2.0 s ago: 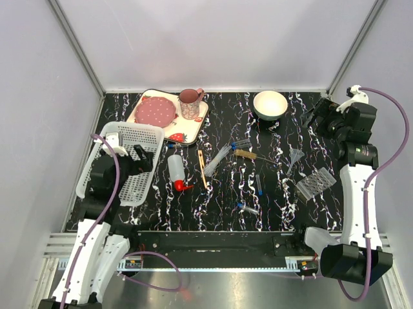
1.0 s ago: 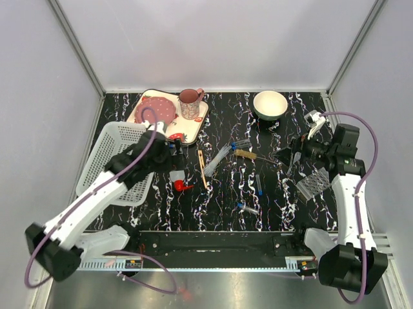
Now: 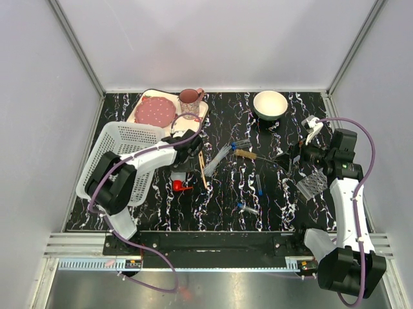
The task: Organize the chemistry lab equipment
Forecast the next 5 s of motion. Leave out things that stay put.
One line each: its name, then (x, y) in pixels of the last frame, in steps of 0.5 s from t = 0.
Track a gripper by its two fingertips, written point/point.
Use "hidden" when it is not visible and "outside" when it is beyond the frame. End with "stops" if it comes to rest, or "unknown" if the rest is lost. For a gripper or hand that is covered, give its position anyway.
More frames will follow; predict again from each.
wash bottle with red cap: (179, 173) (163, 156) (138, 150) (124, 162) (118, 167) (116, 168) hidden (115, 168) stops
robot's left gripper: (171, 171)/(185, 170) (174, 159)/(182, 159) (122, 145)/(130, 141) (113, 161)/(132, 152) (121, 155)/(142, 147) (143, 159)/(161, 155) (158, 163)/(171, 161) (187, 168)/(206, 171) (210, 157)/(225, 164) (212, 156)/(222, 163) (214, 161)/(218, 164)
robot's right gripper: (273, 158)/(286, 149) (273, 158)/(286, 149) (273, 158)/(287, 149) (273, 158)/(287, 149) (273, 159)/(287, 149) (276, 159)/(290, 149) (274, 160)/(287, 152) (271, 160)/(283, 153) stops

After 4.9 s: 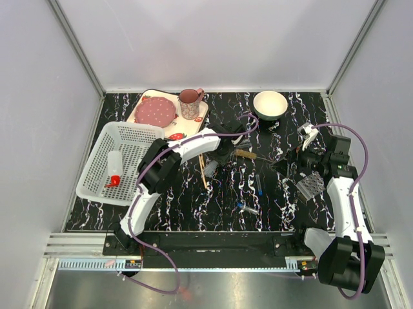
bundle of clear plastic pipettes: (217, 160) (218, 162) (179, 151) (133, 152) (132, 165) stops
clear plastic funnel: (295, 158) (295, 158) (295, 158) (295, 158) (295, 158) (295, 158) (295, 158) (295, 158) (295, 158) (294, 156) (291, 151)
robot's left gripper: (213, 160)/(219, 164) (217, 161)/(220, 163) (177, 145)/(180, 145) (130, 149)/(135, 146) (117, 155)/(134, 145) (134, 153)/(153, 148) (145, 153)/(162, 152) (145, 153)/(163, 153) (145, 153)/(163, 153) (145, 153)/(163, 153) (150, 151)/(167, 152)
robot's right gripper: (271, 165)/(283, 156) (271, 165)/(284, 156) (271, 165)/(284, 155) (271, 165)/(284, 155) (271, 165)/(284, 155) (272, 165)/(284, 156) (285, 154)/(303, 156) (289, 154)/(304, 162) (289, 159)/(299, 165) (288, 163)/(292, 165) (290, 162)/(290, 162)

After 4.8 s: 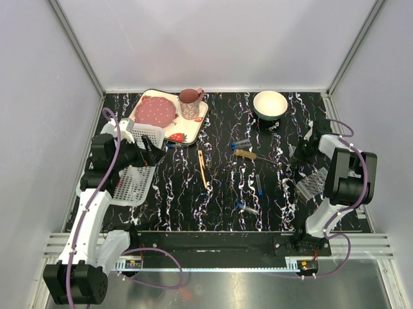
clear plastic funnel: (294, 154) (286, 144) (274, 153) (261, 162) (249, 172) (239, 181) (197, 158) (164, 153) (138, 157) (132, 160) (133, 163)
robot's left gripper: (148, 152)/(165, 152) (165, 152)/(176, 154) (213, 167)/(217, 192) (241, 156)/(242, 178) (244, 172)/(243, 179) (240, 181)/(240, 181) (196, 159)/(196, 159) (144, 143)/(144, 143) (129, 151)/(129, 151) (128, 152)/(129, 150) (126, 154)/(130, 148)
robot's right gripper: (290, 163)/(290, 163) (284, 153)/(284, 153) (262, 169)/(262, 168) (251, 183)/(251, 182) (251, 184)/(251, 184) (252, 188)/(252, 181) (259, 181)/(261, 171) stops

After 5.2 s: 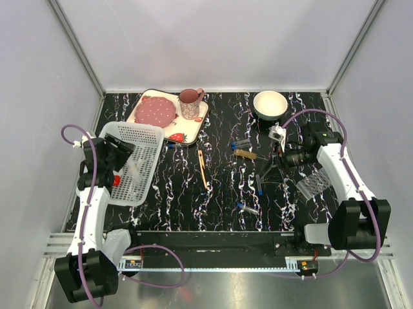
wooden test tube clamp: (203, 169) (203, 169) (203, 169) (203, 169) (203, 169) (203, 169) (202, 170) (202, 171) (200, 163) (152, 140) (142, 147)
robot's left gripper: (125, 156)/(132, 145) (129, 158)/(141, 143) (157, 158)/(169, 154) (188, 178)/(206, 180) (188, 168)/(210, 169) (198, 167)/(219, 171) (197, 172)/(207, 173) (202, 172)/(202, 172) (203, 170)/(203, 170) (153, 145)/(153, 145) (138, 157)/(138, 157)
robot's right gripper: (260, 180)/(263, 170) (261, 179)/(263, 170) (263, 178)/(267, 164) (262, 169)/(271, 155) (265, 169)/(276, 158) (267, 170)/(279, 159) stops

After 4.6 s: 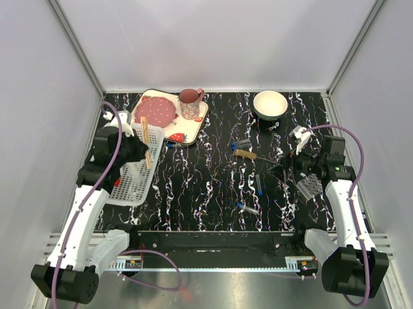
wooden test tube clamp: (146, 142) (141, 148) (139, 155) (148, 166) stops
robot's left gripper: (147, 147)/(147, 147) (138, 158)/(138, 158) (137, 159)/(138, 158) (133, 160)/(141, 158) (126, 161)/(147, 155) (131, 161)/(152, 155) stops
robot's right gripper: (269, 170)/(282, 158) (269, 170)/(282, 158) (269, 170)/(282, 158) (269, 170)/(282, 158) (268, 171)/(280, 160) (262, 157)/(273, 147) (259, 161)/(266, 155) (259, 163)/(263, 159) (259, 163)/(262, 161) (258, 159)/(261, 154) (259, 159)/(262, 154)

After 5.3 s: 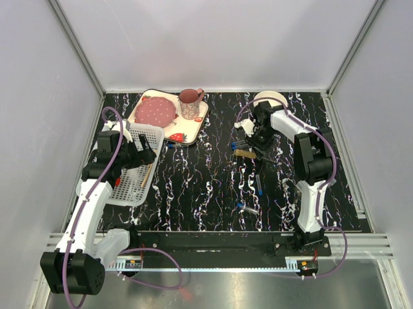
test tube brush with wire handle: (253, 156) (254, 158) (254, 155) (258, 148) (263, 141) (264, 140) (221, 140) (155, 142) (143, 149) (151, 159) (151, 159)
robot's left gripper: (134, 159)/(155, 155) (135, 159)/(156, 155) (150, 157)/(167, 157) (212, 166)/(224, 171) (253, 157)/(264, 157) (267, 154)/(267, 154) (227, 161)/(227, 161) (150, 154)/(150, 154) (141, 162)/(142, 162) (134, 163)/(145, 161) (128, 161)/(149, 157)
robot's right gripper: (259, 159)/(261, 156) (260, 161)/(260, 161) (260, 161)/(260, 161) (261, 149)/(261, 149) (261, 149)/(261, 149) (262, 147)/(262, 147) (268, 153)/(275, 144) (275, 155)/(287, 146) stops

